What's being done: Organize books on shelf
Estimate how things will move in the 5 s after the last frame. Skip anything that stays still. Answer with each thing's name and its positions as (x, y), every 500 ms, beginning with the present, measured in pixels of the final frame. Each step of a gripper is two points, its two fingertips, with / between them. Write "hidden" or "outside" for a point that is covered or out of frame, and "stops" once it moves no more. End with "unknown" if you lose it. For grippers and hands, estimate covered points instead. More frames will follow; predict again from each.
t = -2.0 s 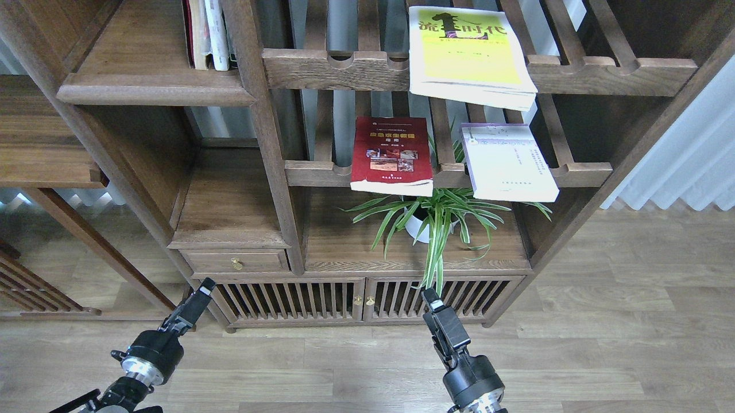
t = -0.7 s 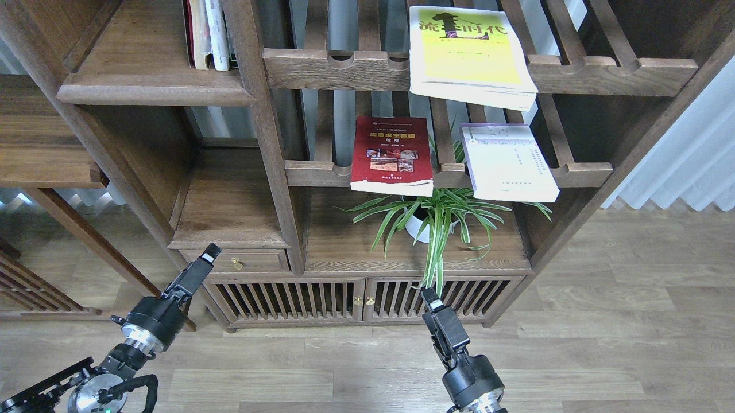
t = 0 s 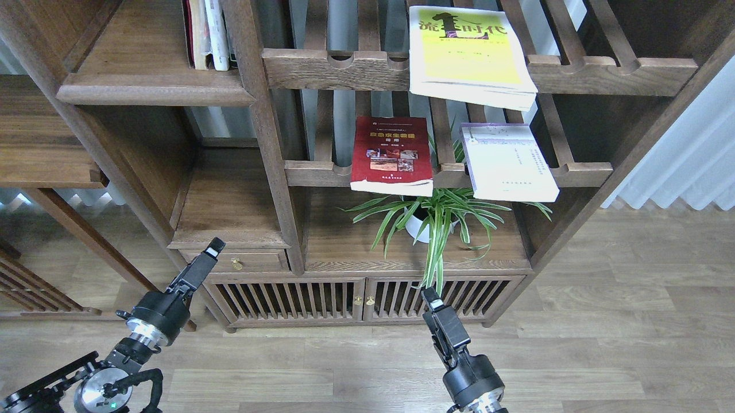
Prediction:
robot's left gripper: (198, 237)/(238, 266) (230, 224)/(277, 245) (226, 210)/(274, 232) (233, 211)/(280, 233) (237, 213)/(287, 228) (249, 233)/(297, 252) (235, 218)/(284, 237) (220, 213)/(270, 230) (217, 212)/(268, 228) (217, 210)/(267, 226) (216, 217)/(266, 232)
robot's right gripper: (452, 290)/(407, 310) (456, 284)/(411, 303) (456, 277)/(411, 296) (458, 275)/(413, 294) (460, 272)/(414, 291) (464, 260)/(417, 278) (486, 217)/(437, 230) (507, 200)/(459, 210) (523, 191)/(475, 199) (534, 188)/(486, 193) (529, 180)/(492, 183)

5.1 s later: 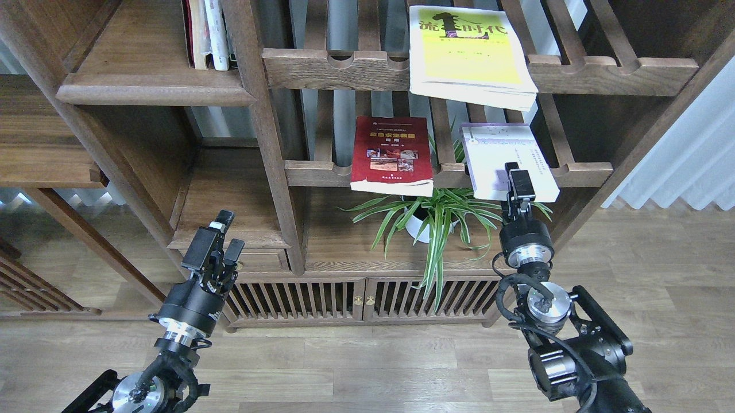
pale lavender-white book: (509, 162) (507, 159) (500, 160) (452, 181) (408, 220) (381, 241) (376, 245) (366, 251) (349, 262) stops
robot's left gripper: (215, 217)/(266, 232) (211, 218)/(261, 233) (211, 219)/(262, 233) (211, 214)/(262, 230) (219, 220)/(270, 240) (222, 222)/(273, 241) (204, 202)/(257, 217) (270, 211)/(319, 237) (299, 218)/(345, 249) (313, 233)/(351, 263) (333, 235)/(347, 246)
robot's right gripper: (526, 179)/(495, 182) (513, 177)/(511, 177) (503, 180)/(501, 180) (457, 201)/(454, 201) (420, 251)/(417, 252) (401, 262)/(398, 263) (395, 265)/(393, 266) (390, 267)/(385, 269) (375, 280)/(371, 282) (370, 285)/(366, 288) (370, 289)/(366, 291)

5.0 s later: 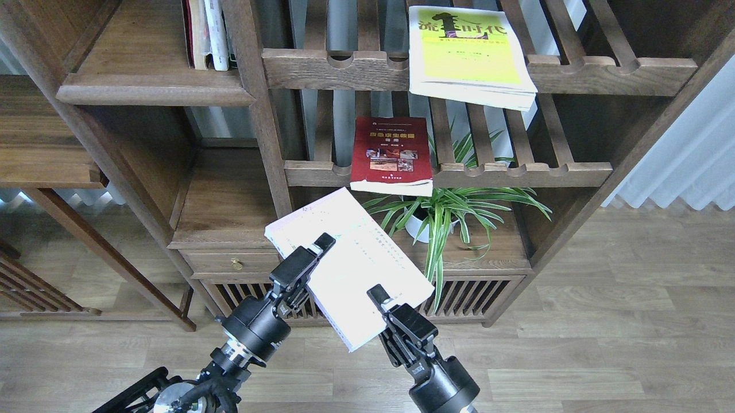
pale lavender-white book: (348, 267) (346, 271) (331, 284) (312, 290) (298, 287) (268, 297) (254, 314) (191, 313) (140, 282) (101, 237) (75, 204)
robot's left gripper: (332, 235)/(347, 246) (343, 251)/(346, 254) (323, 274)/(326, 277) (303, 279)/(306, 283) (302, 279)/(305, 282) (256, 278)/(261, 282) (253, 305)/(256, 308) (190, 307)/(192, 309) (145, 283)/(148, 285) (99, 231)/(102, 235) (60, 196)/(63, 200)
robot's right gripper: (370, 288)/(366, 291) (374, 289)/(366, 294) (432, 278)/(398, 296) (446, 273)/(409, 291) (457, 270)/(418, 288) (457, 265)/(419, 282) (457, 262)/(419, 280) (456, 261)/(419, 279) (452, 258)/(414, 276) stops

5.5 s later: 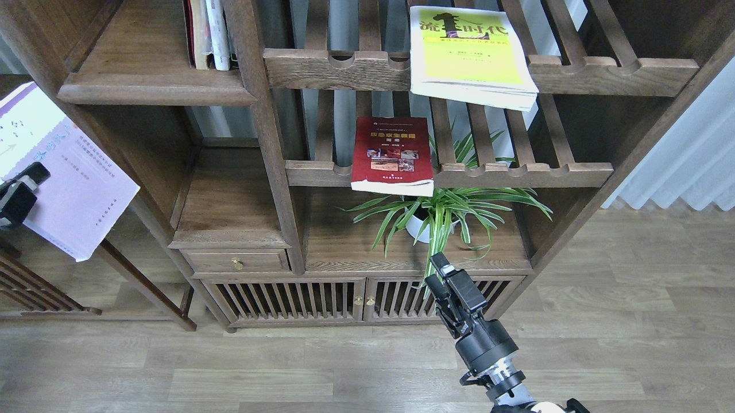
pale lavender-white book: (51, 171) (73, 104) (56, 42) (64, 8) (87, 4) (53, 2) (65, 0) (121, 0) (131, 0) (138, 0) (153, 1)
robot's left gripper: (43, 152)/(47, 156) (64, 79)/(69, 84) (26, 5)/(32, 12) outside outside outside outside outside outside outside outside
robot's right gripper: (452, 254)/(413, 273) (451, 253)/(412, 272) (453, 254)/(413, 273) (452, 253)/(413, 272) (451, 248)/(411, 267) (458, 246)/(418, 265) (456, 239)/(415, 259) (459, 231)/(417, 250) (454, 225)/(412, 245) stops

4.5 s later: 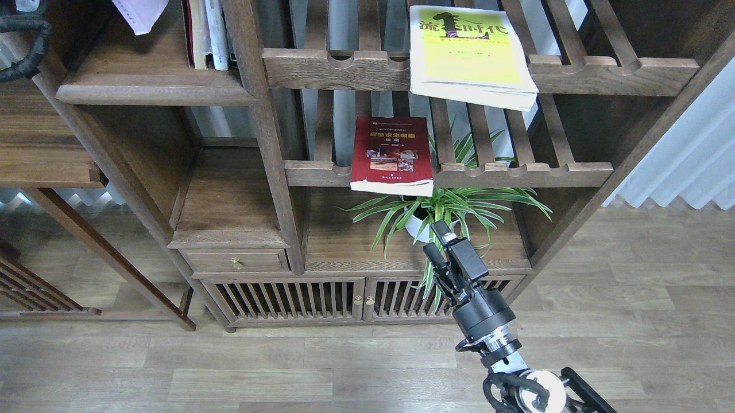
pale lavender-white book: (138, 0) (153, 1) (158, 3) (162, 6) (166, 10) stops
robot's right gripper: (452, 223)/(410, 242) (454, 222)/(411, 241) (459, 221)/(416, 239) (457, 222)/(415, 240) (457, 224)/(414, 242) (457, 225)/(414, 244) (456, 225)/(413, 244) (456, 225)/(412, 244) (453, 209)/(409, 229) (452, 190)/(405, 211) (450, 185)/(403, 207)

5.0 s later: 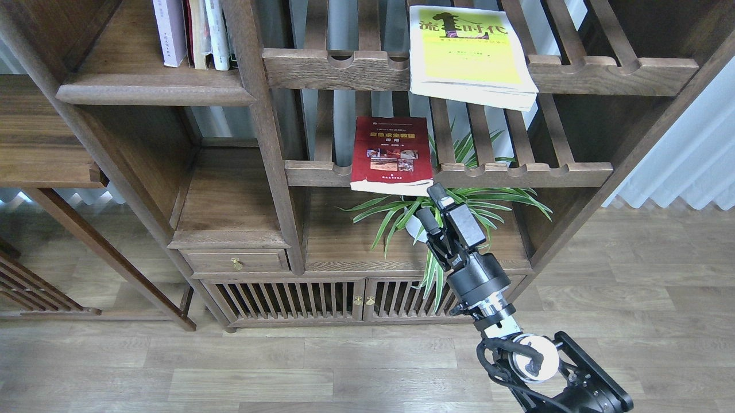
robot's left gripper: outside outside outside outside outside outside outside outside/(444, 32) (412, 28)/(430, 100) (385, 77)/(408, 142) (362, 112)/(389, 171)
robot's right gripper: (450, 185)/(403, 207) (455, 183)/(408, 204) (457, 182)/(410, 203) (455, 182)/(408, 203) (459, 180)/(412, 200) (463, 179)/(416, 199) (470, 174)/(422, 193) (471, 174)/(423, 193) (475, 175)/(428, 193) (481, 179)/(433, 196) (480, 178)/(433, 195)

